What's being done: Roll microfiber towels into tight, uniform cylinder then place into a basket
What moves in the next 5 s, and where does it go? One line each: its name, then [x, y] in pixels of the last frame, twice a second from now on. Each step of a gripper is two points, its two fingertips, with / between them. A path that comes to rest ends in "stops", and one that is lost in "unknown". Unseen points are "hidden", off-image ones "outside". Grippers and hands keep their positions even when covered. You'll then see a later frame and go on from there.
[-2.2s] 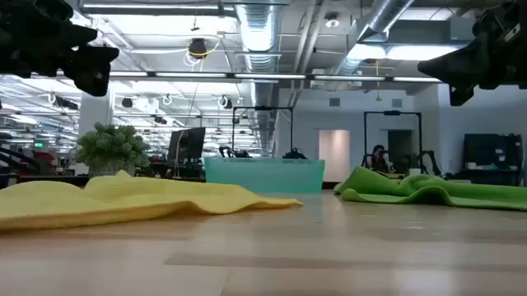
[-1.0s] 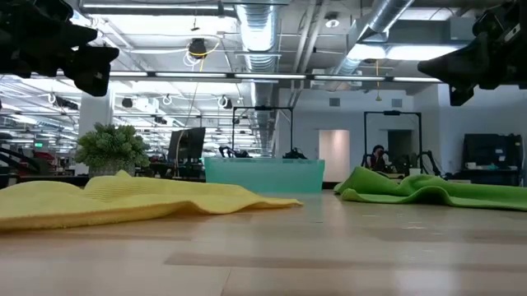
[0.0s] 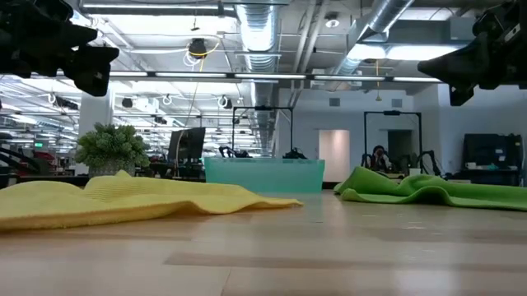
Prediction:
robot's right gripper: [420, 65]/[418, 67] [420, 65]/[418, 67] [420, 65]/[418, 67] [420, 65]/[418, 67] [420, 65]/[418, 67] [420, 65]/[418, 67] [420, 65]/[418, 67] [420, 65]/[418, 67] [421, 40]/[420, 43] outside [416, 51]/[415, 55]

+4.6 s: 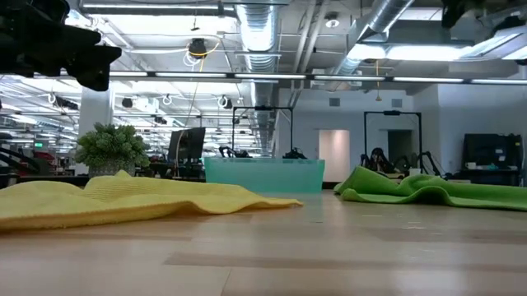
robot's left gripper: [119, 52]/[100, 41] [118, 54]/[100, 39] [121, 55]/[104, 40] [121, 55]/[104, 41] [122, 53]/[104, 43] [121, 54]/[104, 41] [121, 54]/[103, 41] [121, 55]/[103, 40] [121, 55]/[103, 40] [121, 55]/[103, 40] [127, 58]/[113, 44]
robot's right gripper: outside [429, 64]/[427, 67] [510, 106]/[508, 106] outside outside [509, 123]/[506, 123] [514, 137]/[509, 135] [520, 176]/[511, 170] outside outside outside

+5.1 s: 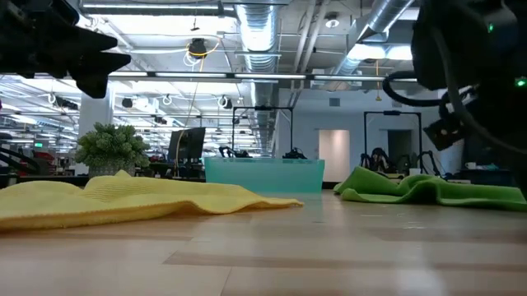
green microfiber towel: [435, 191] [412, 194] [406, 194] [405, 194] [405, 194] [404, 194] [404, 194] [403, 195] [407, 196] [395, 171] [380, 123]
robot's left gripper: [130, 60]/[118, 46] [133, 52]/[122, 38] [159, 54]/[151, 44] [234, 103]/[231, 105] [291, 154]/[284, 161] [296, 177]/[289, 185] [298, 189]/[291, 196] [288, 198]/[287, 199] [280, 183]/[280, 183] [256, 141]/[256, 141] [218, 77]/[218, 77]
robot's right gripper: outside [520, 211]/[520, 211] [520, 209]/[520, 209] outside [518, 221]/[518, 221] [513, 219]/[512, 219] [510, 219]/[509, 219] [510, 218]/[509, 218] outside [509, 129]/[509, 129] [447, 4]/[447, 5]

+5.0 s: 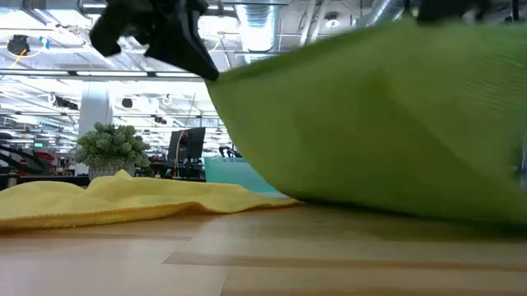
green microfiber towel: [380, 123] [380, 160] [394, 170] [408, 179] [405, 187] [397, 192] [398, 194] stops
robot's left gripper: [218, 77]/[218, 77] [248, 96]/[248, 96] [289, 129]/[289, 129] [295, 130]/[295, 130] [293, 134]/[293, 135] [294, 142]/[295, 144] [296, 141]/[299, 145] [292, 149]/[295, 153] [291, 154]/[293, 157] stops
robot's right gripper: [447, 4]/[447, 5] [476, 94]/[476, 94] [514, 141]/[514, 140] [524, 146]/[524, 146] outside outside [476, 106]/[476, 105] [464, 145]/[468, 146] [440, 166]/[451, 167] [455, 200]/[461, 195] [458, 201]/[462, 198]

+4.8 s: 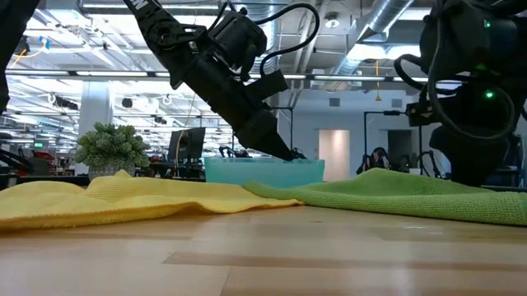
green microfiber towel: [400, 197] [401, 197] [402, 197] [407, 195] [429, 195] [445, 190] [449, 197] [443, 202] [436, 204] stops
robot's left gripper: [290, 154]/[292, 157] [290, 154]/[292, 158] [290, 154]/[292, 158] [290, 154]/[292, 158] [289, 155]/[291, 159] [291, 153]/[293, 157] [291, 154]/[293, 157] [291, 154]/[293, 157] [305, 148]/[306, 149] [319, 128]/[321, 126] [344, 144]/[346, 143]
robot's right gripper: [459, 207]/[464, 202] [456, 199]/[461, 196] [470, 202]/[471, 202] [483, 180]/[483, 180] outside outside outside outside outside [502, 111]/[519, 109] [462, 116]/[472, 110]

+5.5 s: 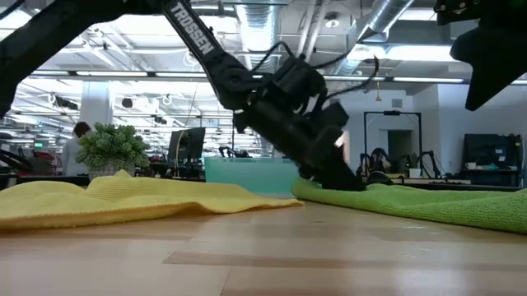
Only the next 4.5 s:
green microfiber towel: [436, 205] [413, 203] [421, 204] [425, 206] [422, 207] [413, 206] stops
robot's left gripper: [359, 192]/[363, 192] [332, 202]/[337, 201] [338, 205]/[343, 205] [336, 205]/[340, 205] [328, 191]/[332, 192] [305, 182]/[307, 184] [240, 114]/[242, 117] [272, 125]/[272, 124] [291, 138]/[291, 135] [293, 170]/[294, 168]
robot's right gripper: [472, 110]/[479, 104] [477, 121]/[482, 120] [492, 192]/[492, 188] outside [517, 174]/[509, 174] [438, 88]/[439, 90] [401, 84]/[407, 84] [375, 129]/[379, 126] [370, 175]/[373, 173] [373, 192]/[377, 190]

